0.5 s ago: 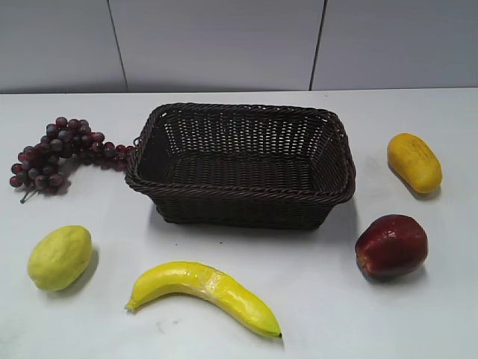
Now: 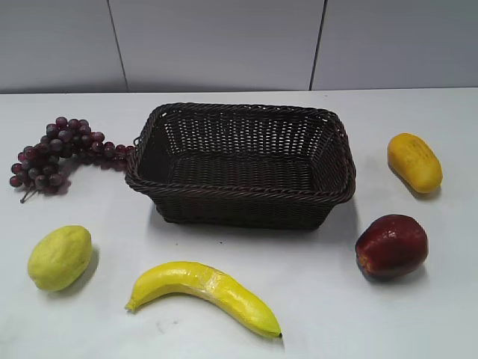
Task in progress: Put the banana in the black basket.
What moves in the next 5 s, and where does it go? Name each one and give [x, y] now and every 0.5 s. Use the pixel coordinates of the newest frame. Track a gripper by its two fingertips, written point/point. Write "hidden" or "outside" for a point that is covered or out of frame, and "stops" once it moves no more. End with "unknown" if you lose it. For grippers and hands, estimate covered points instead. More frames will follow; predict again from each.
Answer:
yellow banana: [207, 286] [207, 286] [207, 286] [207, 286] [207, 286] [207, 286] [207, 286] [206, 271] [200, 194] [195, 117] [204, 108]
robot's right gripper: outside outside outside outside [355, 232]/[393, 199] [243, 307]/[272, 262] [229, 326]/[250, 280] [241, 346]/[259, 300] [240, 325]/[249, 300] [216, 173]/[226, 152] [264, 115]/[273, 97]

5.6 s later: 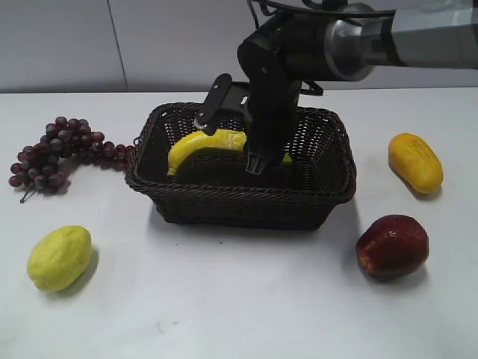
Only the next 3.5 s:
yellow banana: [225, 143] [232, 159] stops
robot's right gripper: [265, 167]/[271, 151] [265, 166]/[283, 133] [351, 115]/[384, 98] [440, 99]/outside outside outside outside outside

